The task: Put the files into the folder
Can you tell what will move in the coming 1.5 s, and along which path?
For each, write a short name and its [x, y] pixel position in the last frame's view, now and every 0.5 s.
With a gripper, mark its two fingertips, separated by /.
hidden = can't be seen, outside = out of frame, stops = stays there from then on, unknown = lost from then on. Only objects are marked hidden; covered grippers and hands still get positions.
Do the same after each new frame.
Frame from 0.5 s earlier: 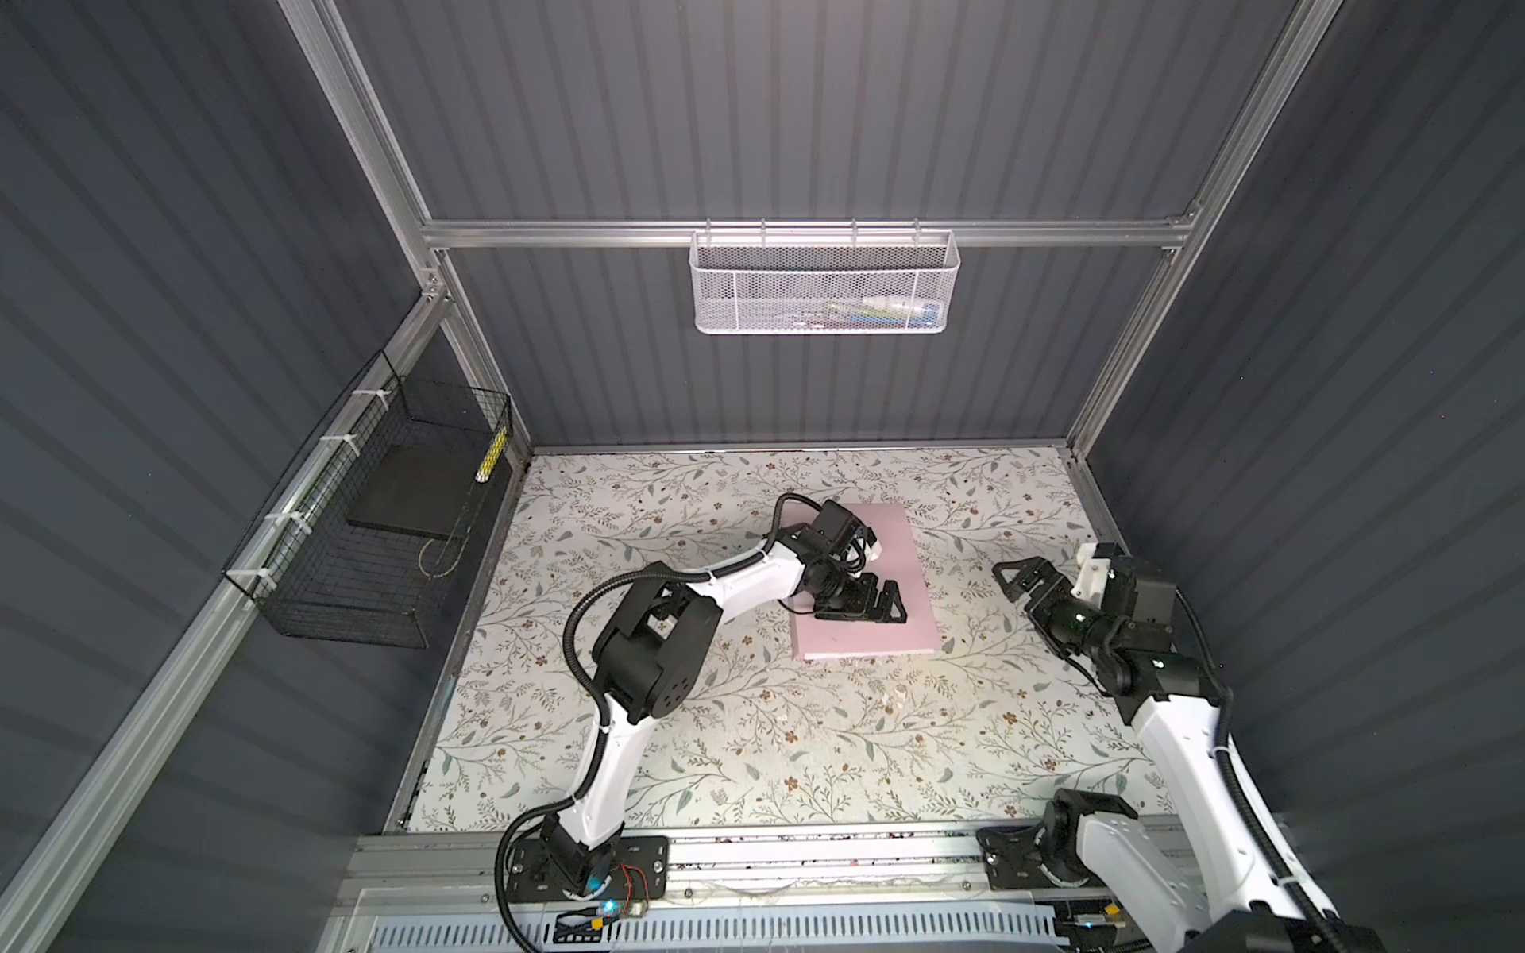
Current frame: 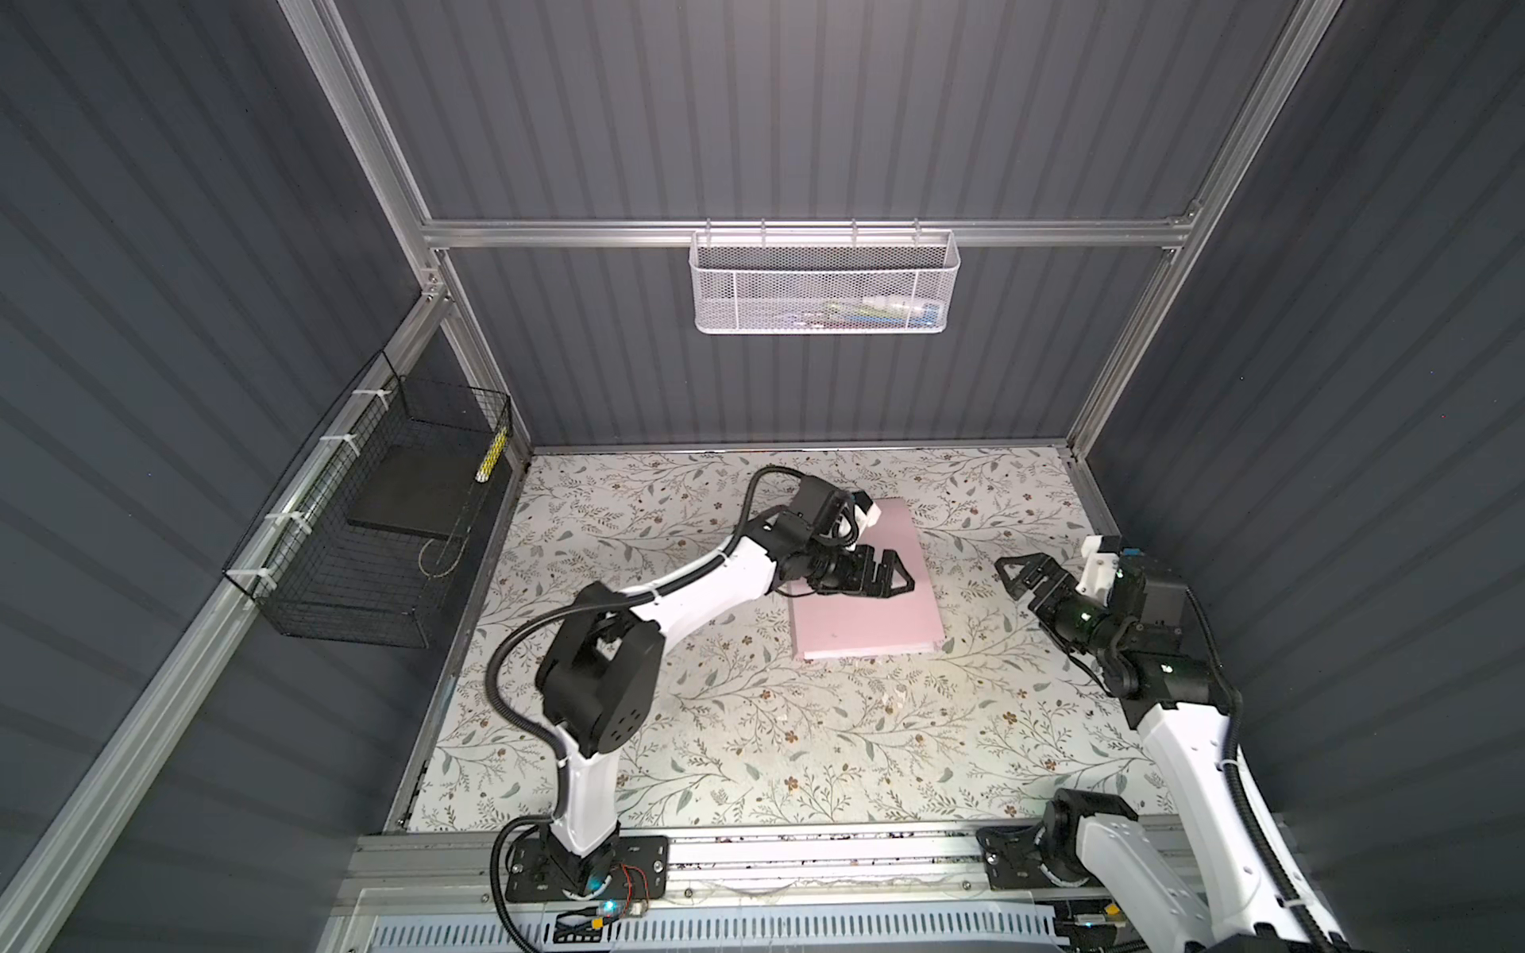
robot's left gripper: [864, 583]/[911, 584] [623, 574]/[683, 557] [568, 606]/[625, 592] [573, 588]/[629, 577]
robot's right gripper: [999, 562]/[1032, 601] [1034, 573]/[1089, 601] [1010, 582]/[1066, 598] [994, 561]/[1050, 567]

